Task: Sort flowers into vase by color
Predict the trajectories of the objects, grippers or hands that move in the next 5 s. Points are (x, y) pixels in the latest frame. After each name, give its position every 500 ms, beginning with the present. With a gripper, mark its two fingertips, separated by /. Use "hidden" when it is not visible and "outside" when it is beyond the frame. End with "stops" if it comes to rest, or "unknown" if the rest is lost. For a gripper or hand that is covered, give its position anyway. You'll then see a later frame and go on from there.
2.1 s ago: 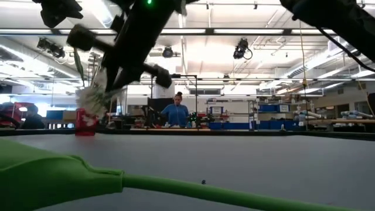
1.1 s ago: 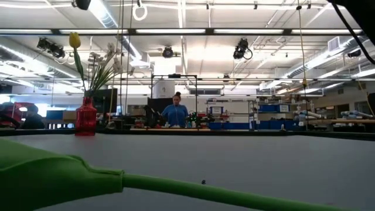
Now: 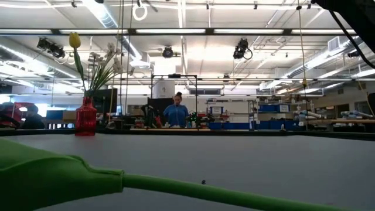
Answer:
white flower bunch: hidden hidden (83, 21) (83, 33) (83, 46) (83, 59) (86, 63) (87, 62) (91, 61) (96, 60) (97, 60)
robot's left gripper: outside outside (88, 8)/(88, 8) (90, 20)/(90, 20) (91, 37)/(91, 37) (86, 49)/(87, 49) (90, 53)/(91, 53) (89, 52)/(90, 52) (91, 59)/(92, 59) (86, 52)/(87, 52) (89, 57)/(90, 57)
robot's right gripper: outside (140, 22)/(146, 28) (147, 31)/(152, 38) (150, 34)/(154, 41) (155, 40)/(159, 46) (157, 42)/(161, 47) (158, 42)/(161, 48) (155, 39)/(159, 45) (152, 34)/(155, 40) (149, 31)/(152, 37) (146, 26)/(149, 33)

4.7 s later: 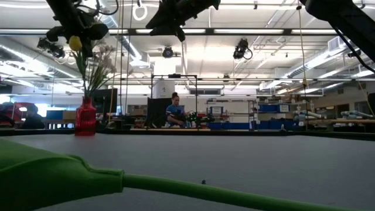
white flower bunch: (97, 60) (96, 61) (95, 60) (92, 59) (87, 58) (83, 60) (79, 62) (75, 63) (73, 61) stops
yellow tulip with green stem: (94, 179) (94, 179) (94, 179) (94, 179) (94, 179) (94, 179) (94, 179) (98, 168) (110, 140) (121, 112) (128, 79)
robot's left gripper: (90, 57)/(91, 57) (89, 58)/(90, 58) (84, 59)/(95, 58) (72, 44)/(90, 40) (71, 19)/(84, 9) outside outside outside outside outside (112, 1)/outside
robot's right gripper: (147, 28)/(150, 34) (146, 26)/(149, 33) (144, 23)/(147, 31) (145, 25)/(149, 34) (148, 33)/(153, 42) (116, 22)/(123, 35) outside/(100, 16) outside/(140, 50) (169, 177)/(160, 192) (72, 181)/(77, 185) (81, 48)/(83, 51)

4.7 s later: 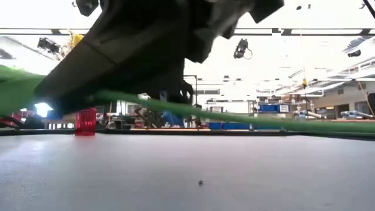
white flower bunch: (69, 59) (73, 61) (76, 63) stops
yellow tulip with green stem: (126, 101) (129, 65) (132, 29) (148, 27) (163, 26) (169, 31) (170, 33) (169, 36) (153, 37) (121, 32) (94, 29)
robot's left gripper: outside outside (107, 3)/outside (131, 11)/outside (155, 6)/outside (161, 1)/outside (162, 4)/outside (163, 2)/outside (151, 6)/(151, 6) (114, 14)/(114, 14) (97, 21)/(97, 21)
robot's right gripper: (69, 97)/(71, 101) (99, 40)/(100, 41) (122, 12)/(123, 13) (138, 2)/(138, 3) (154, 0)/(154, 1) (160, 3)/(160, 4) (160, 4)/(160, 5) (160, 6)/(159, 7) (163, 24)/(161, 32) (170, 37)/(168, 47) (169, 41)/(168, 51)

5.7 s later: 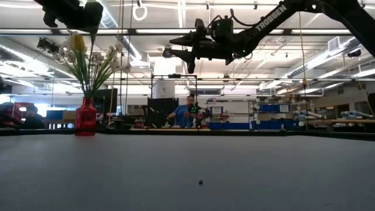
yellow tulip with green stem: (93, 39) (91, 43) (90, 49) (95, 57) (95, 63) (99, 62) stops
robot's left gripper: (96, 32)/(96, 32) (95, 35)/(95, 35) (94, 40)/(94, 40) (99, 50)/(100, 51) (97, 58)/(98, 58) (100, 60)/(106, 60) (98, 45)/(107, 44) (128, 5)/outside outside (101, 7)/(101, 7) (79, 23)/(79, 23)
robot's right gripper: (169, 41)/(168, 51) (169, 42)/(168, 51) (169, 44)/(168, 53) (170, 44)/(168, 53) (170, 47)/(168, 56) (170, 48)/(169, 58) (171, 45)/(169, 55) (183, 16)/(183, 24) outside outside (253, 9)/(253, 9)

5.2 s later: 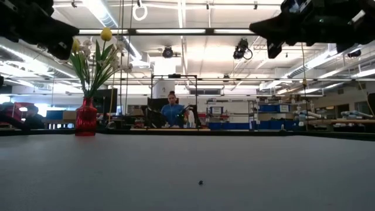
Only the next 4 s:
robot's left gripper: (77, 30)/(77, 30) (76, 35)/(76, 35) (85, 41)/(85, 41) (86, 35)/(86, 35) (89, 41)/(89, 41) (93, 45)/(93, 45) stops
robot's right gripper: (250, 27)/(250, 27) (266, 24)/(266, 24) (287, 34)/(287, 34) (296, 39)/(296, 39) (297, 38)/(297, 38) stops

